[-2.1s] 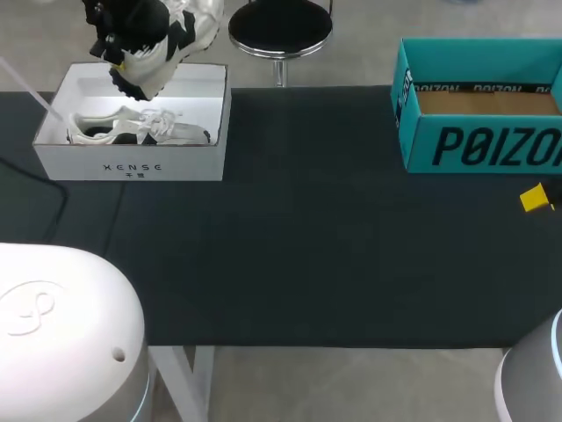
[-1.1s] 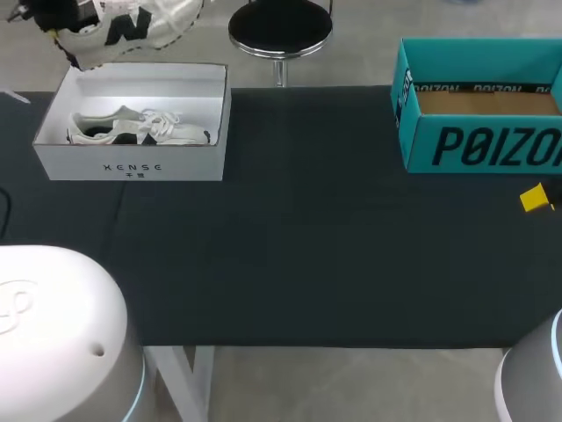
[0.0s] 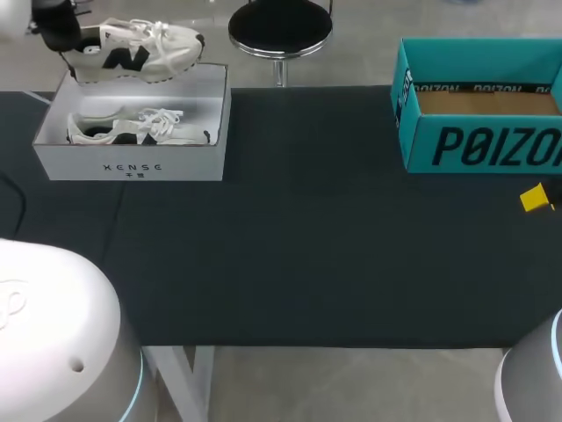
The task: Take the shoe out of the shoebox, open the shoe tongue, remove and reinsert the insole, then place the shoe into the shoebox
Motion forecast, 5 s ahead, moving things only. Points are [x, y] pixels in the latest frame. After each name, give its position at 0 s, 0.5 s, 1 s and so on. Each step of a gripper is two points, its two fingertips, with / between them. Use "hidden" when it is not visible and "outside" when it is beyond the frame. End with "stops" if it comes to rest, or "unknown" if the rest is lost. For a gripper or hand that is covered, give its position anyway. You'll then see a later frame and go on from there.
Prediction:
white sneaker with black logo: [133, 52] [137, 70] [141, 85] [148, 94] [150, 99] stops
robot's left gripper: [64, 45]/[60, 46] [71, 62]/[67, 63] [77, 76]/[72, 77] [86, 88]/[82, 89] [89, 94]/[85, 94] [91, 93]/[87, 93] [97, 92]/[84, 94] [108, 71]/[74, 84] [92, 60]/[54, 73] [88, 63]/[49, 77] [92, 70]/[52, 82]

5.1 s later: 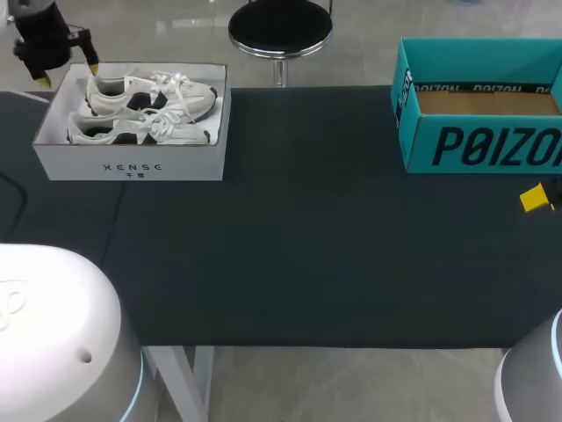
white sneaker with black logo: [139, 134] [139, 134] [139, 134] [139, 134] [139, 134] [139, 134] [140, 134] [138, 132] [136, 113] [144, 84] [180, 83]
robot's left gripper: [91, 75]/[50, 85] [72, 104]/[30, 106] [74, 115]/[34, 114] [83, 118]/[43, 120] [90, 121]/[52, 125] [87, 125]/[59, 128] [79, 127]/[69, 128] [73, 124]/[70, 124] [68, 105]/[65, 106] [75, 73]/[72, 74] [107, 66]/[103, 67]

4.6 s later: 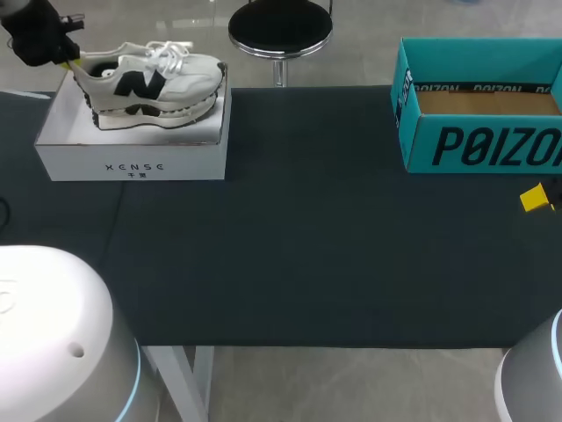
white sneaker with black logo: [147, 77] [188, 84] [239, 136] [286, 185] [318, 221] [335, 238] [337, 240] [339, 243] stops
robot's left gripper: [78, 67]/[75, 68] [116, 70]/[113, 70] [164, 110]/[160, 111] [209, 165]/[205, 166] [243, 198]/[239, 199] [263, 218]/[259, 218] [263, 217]/[260, 217] [269, 225]/[265, 225] [277, 224]/[259, 226] [260, 179]/[219, 193] [205, 160]/[168, 179]

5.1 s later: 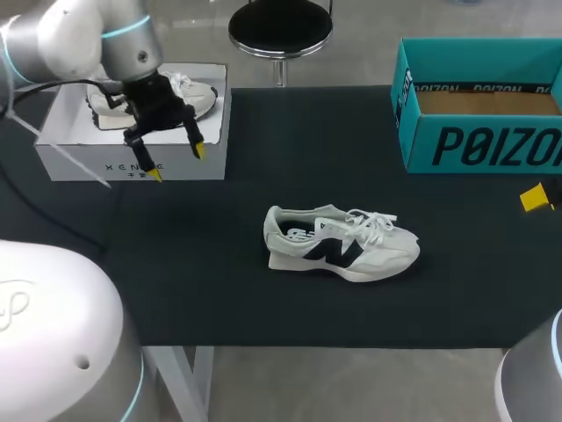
robot's left gripper: [196, 160]/[161, 180] [170, 160]/[141, 184] [173, 157]/[140, 182] [164, 176]/[130, 199] [146, 207]/[114, 234] [149, 229]/[123, 260] [176, 236]/[150, 268] [210, 239]/[188, 271] [237, 228]/[219, 262] [254, 220]/[241, 253] [269, 228]/[255, 260]

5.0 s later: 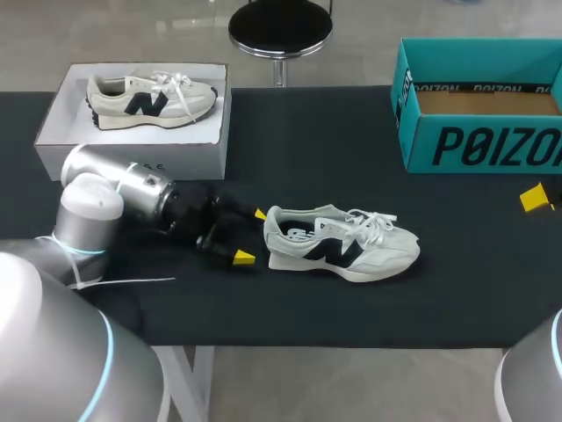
robot's left gripper: [269, 228]/[255, 260] [278, 231]/[264, 261] [281, 228]/[269, 259] [285, 229]/[273, 261] [288, 229]/[276, 261] [291, 231]/[281, 259] stops
robot's right gripper: [524, 205]/[549, 205] [524, 205]/[549, 205] [524, 205]/[549, 205] [524, 205]/[549, 205] [524, 205]/[549, 205] [524, 205]/[549, 205] [524, 205]/[549, 205] [521, 195]/[550, 192] [424, 166]/[476, 170] [362, 164]/[415, 165] [342, 167]/[395, 174]

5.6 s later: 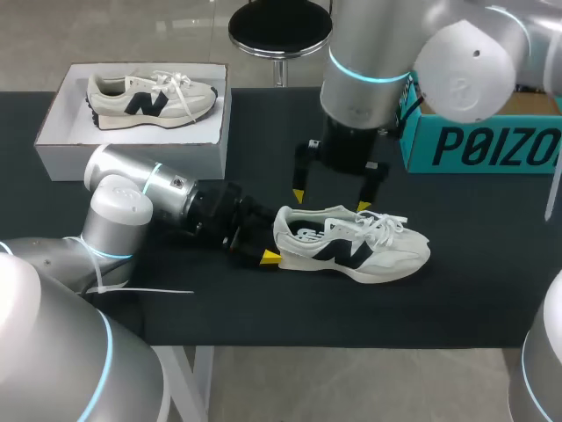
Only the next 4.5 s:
robot's right gripper: [303, 200]/[354, 209] [283, 200]/[332, 209] [297, 206]/[345, 216] [288, 209]/[335, 213] [294, 220]/[339, 217] [299, 231]/[343, 224] [309, 238]/[352, 232] [315, 235]/[357, 227] [319, 238]/[361, 230] [325, 237]/[366, 230]

